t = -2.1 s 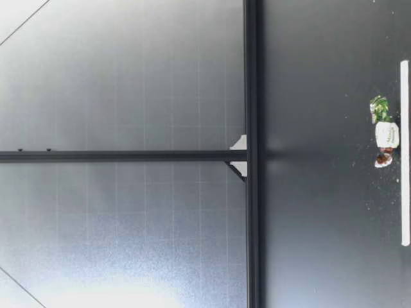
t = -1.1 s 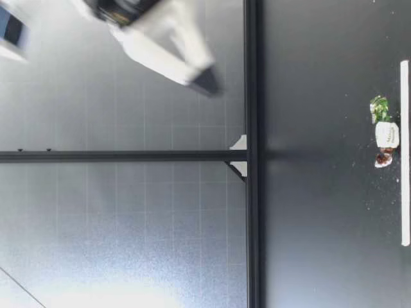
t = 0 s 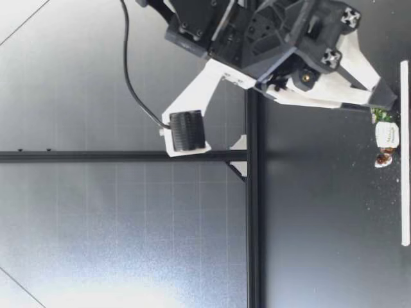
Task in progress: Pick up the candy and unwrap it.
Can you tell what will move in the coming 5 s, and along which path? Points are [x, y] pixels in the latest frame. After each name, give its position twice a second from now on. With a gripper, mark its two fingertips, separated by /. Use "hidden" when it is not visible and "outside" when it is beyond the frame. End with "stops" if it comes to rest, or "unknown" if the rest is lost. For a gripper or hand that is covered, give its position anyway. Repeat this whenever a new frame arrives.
wrapped candy: [385, 132] [380, 134] [340, 154] [261, 159] [210, 166] [197, 176] [196, 178] [191, 179] [185, 180] [178, 180] [184, 174]
robot's left gripper: outside outside outside [170, 282]/[176, 304] [174, 217]/[178, 231] [177, 207]/[180, 217] [186, 201]/[187, 203] [187, 215]/[187, 215] [179, 217]/[179, 217] [186, 200]/[186, 200] [182, 212]/[182, 212]
robot's right gripper: [378, 102]/[347, 104] [366, 103]/[361, 104] [322, 122]/[322, 122] [242, 122]/[242, 122] [211, 132]/[211, 132] [200, 142]/[200, 142] [201, 142]/[201, 142] [205, 138]/[205, 138] [187, 131]/[187, 131] [175, 155]/[175, 155] [184, 126]/[184, 126]

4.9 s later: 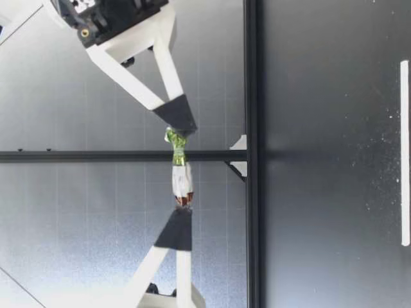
wrapped candy: [181, 172] [195, 180] [184, 180] [155, 186] [164, 177] [169, 175] [182, 174] [195, 180] [199, 188] [204, 193] [206, 188]
robot's left gripper: [182, 212]/[182, 212] [186, 220]/[186, 220] [174, 219]/[174, 219] [159, 226]/[159, 226] [159, 217]/[159, 217] [162, 215]/[162, 215] [168, 214]/[168, 214] [169, 215]/[169, 215] [169, 215]/[169, 215] [169, 215]/[169, 215] [185, 220]/[179, 228]
robot's right gripper: [184, 127]/[184, 127] [181, 115]/[181, 115] [176, 113]/[176, 113] [140, 126]/[152, 126] [135, 154]/[144, 152] [157, 185]/[156, 177] [164, 183]/[164, 178] [173, 186]/[174, 178] [177, 186]/[178, 178] [179, 183]/[179, 182] [178, 182]/[178, 182]

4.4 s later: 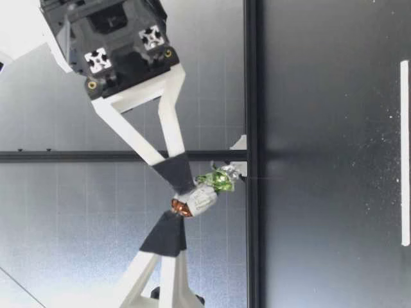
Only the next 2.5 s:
wrapped candy: [203, 194] [206, 189] [209, 185] [213, 182] [208, 174] [205, 169]
robot's left gripper: [169, 215]/[169, 215] [180, 221]/[178, 223] [213, 202]/[208, 210] [218, 185]/[213, 185] [233, 188]/[233, 185] [216, 180]/[218, 184]
robot's right gripper: [178, 183]/[178, 183] [178, 183]/[178, 183] [181, 180]/[181, 180] [184, 179]/[184, 179] [171, 165]/[171, 165] [187, 162]/[187, 162]

